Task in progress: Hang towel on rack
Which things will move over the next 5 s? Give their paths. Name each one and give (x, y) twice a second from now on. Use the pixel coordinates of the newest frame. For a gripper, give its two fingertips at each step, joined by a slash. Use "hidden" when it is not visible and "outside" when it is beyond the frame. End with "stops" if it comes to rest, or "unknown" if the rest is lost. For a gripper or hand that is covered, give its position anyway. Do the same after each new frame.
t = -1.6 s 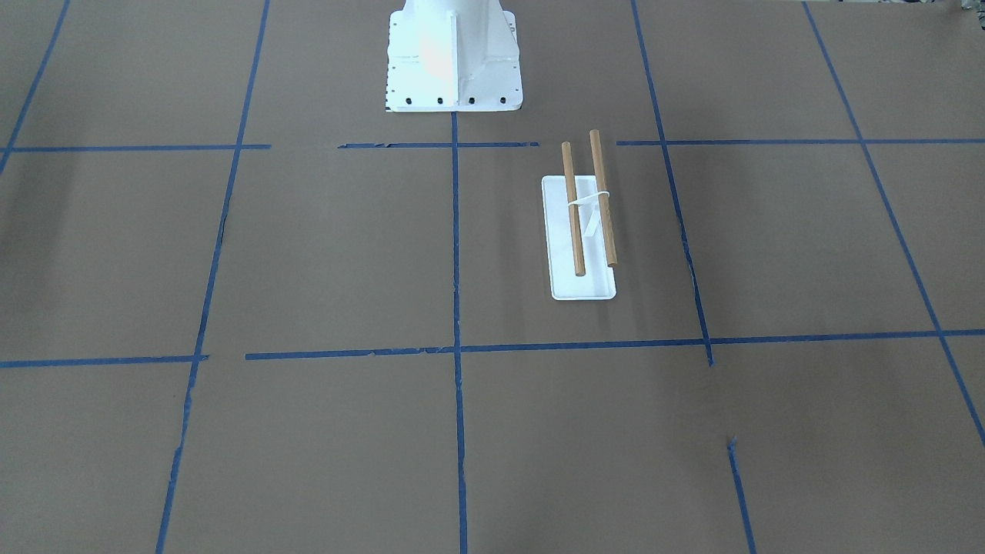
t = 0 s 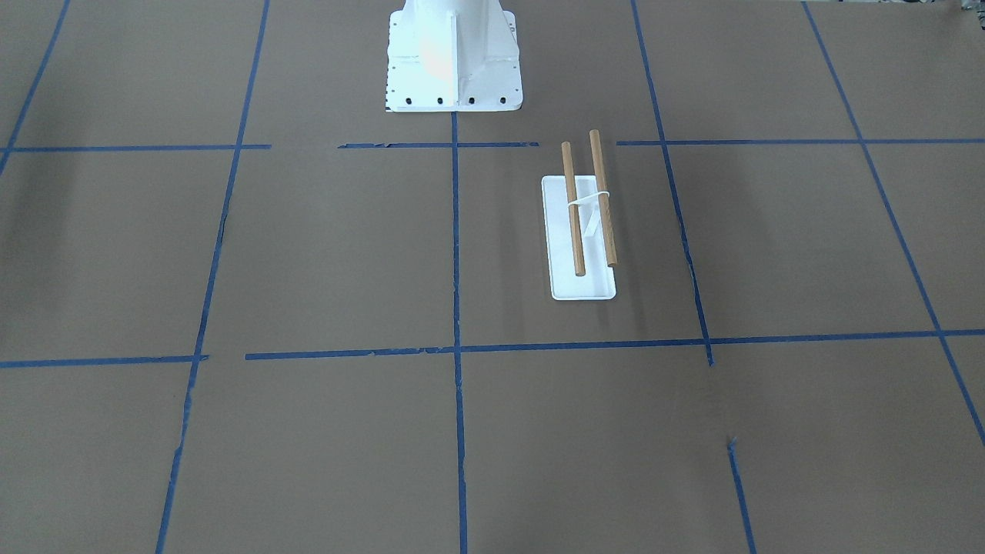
purple towel: hidden hidden hidden hidden hidden hidden (38, 355) (156, 343) (335, 279) (387, 244) (434, 212)
robot's left gripper: outside outside outside outside outside outside outside/(955, 231) (813, 263)/(755, 246) (643, 227)/(595, 233) (548, 228)/(507, 247) (508, 221)/(469, 241)
robot's right gripper: outside outside outside outside outside outside outside (202, 302)/(198, 305) (327, 242)/(323, 244) (406, 190)/(404, 193) (431, 179)/(428, 182)

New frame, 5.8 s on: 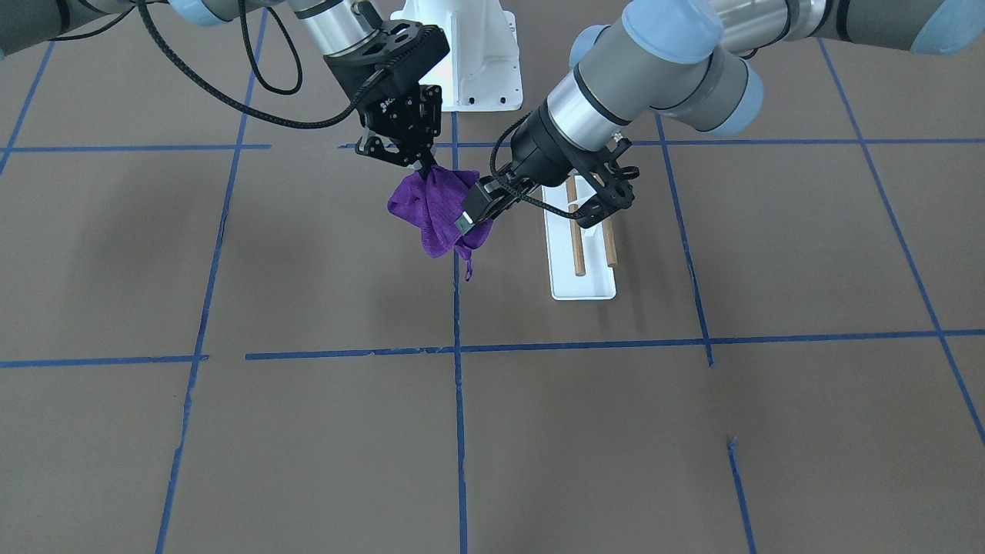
purple towel: (439, 209) (438, 209) (450, 219) (472, 235) (495, 251) (528, 246) (560, 242) (586, 239) (582, 240) stops
robot's left gripper: (483, 220)/(457, 232) (469, 224)/(465, 226) (468, 224)/(467, 225) (471, 221)/(470, 221) (515, 203)/(514, 203) (586, 209)/(585, 209) (654, 221)/(653, 221) (690, 237)/(688, 237) (699, 244)/(694, 244) (777, 250)/(736, 243) (947, 246)/(882, 231)
robot's right gripper: (435, 177)/(432, 179) (435, 176)/(432, 179) (435, 175)/(432, 179) (426, 164)/(390, 199) (343, 193)/(285, 231) (207, 269)/(142, 310) (66, 300)/outside (22, 306)/outside (12, 305)/outside outside outside

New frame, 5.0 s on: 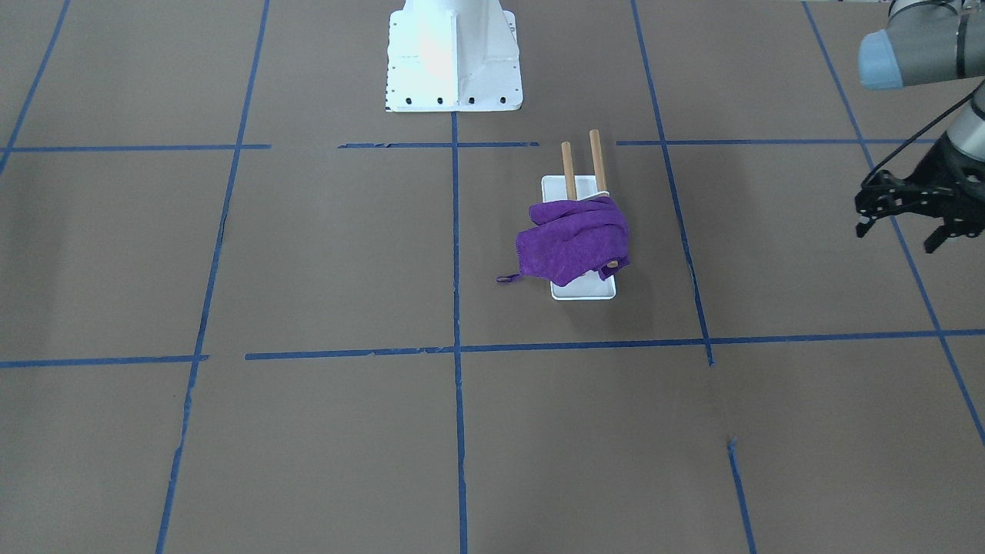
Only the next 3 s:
robot's left gripper: (928, 248)/(865, 234) outside outside outside outside outside outside

